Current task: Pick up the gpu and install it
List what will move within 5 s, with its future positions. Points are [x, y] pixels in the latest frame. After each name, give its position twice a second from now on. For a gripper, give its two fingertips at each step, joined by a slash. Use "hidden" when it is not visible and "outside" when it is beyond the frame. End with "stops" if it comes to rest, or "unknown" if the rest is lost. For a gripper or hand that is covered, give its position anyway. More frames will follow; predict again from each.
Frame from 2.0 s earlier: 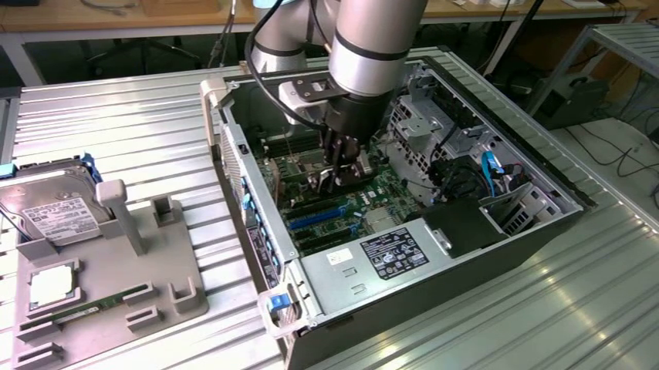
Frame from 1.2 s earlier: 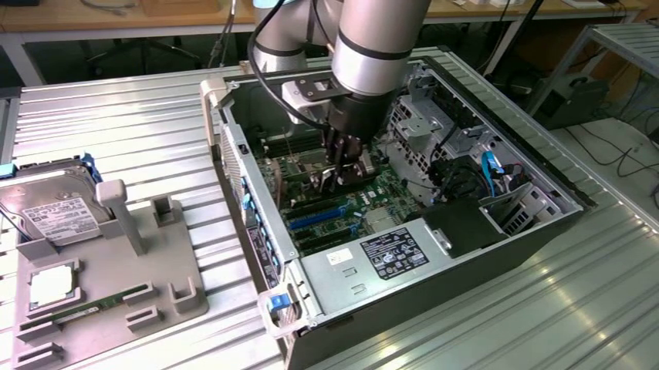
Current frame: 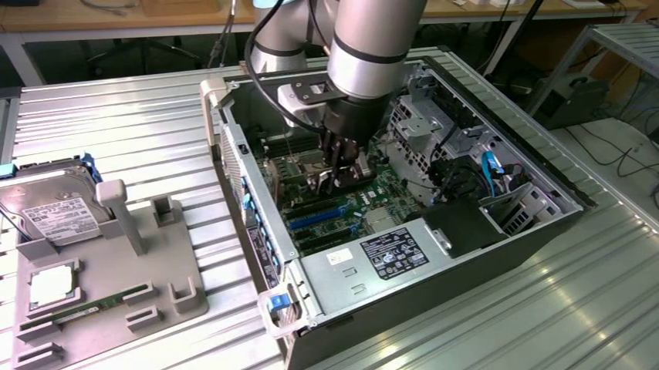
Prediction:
graphics card: [320, 191] [321, 193] [321, 196] [321, 199] [321, 202] [320, 205] [317, 207] stops
gripper: [330, 180]/[335, 189] [331, 182]/[336, 191] [330, 184]/[336, 193] [330, 187]/[335, 196] [330, 187]/[335, 197] [329, 193]/[334, 202] [326, 196]/[330, 205] [323, 197]/[327, 207] stops

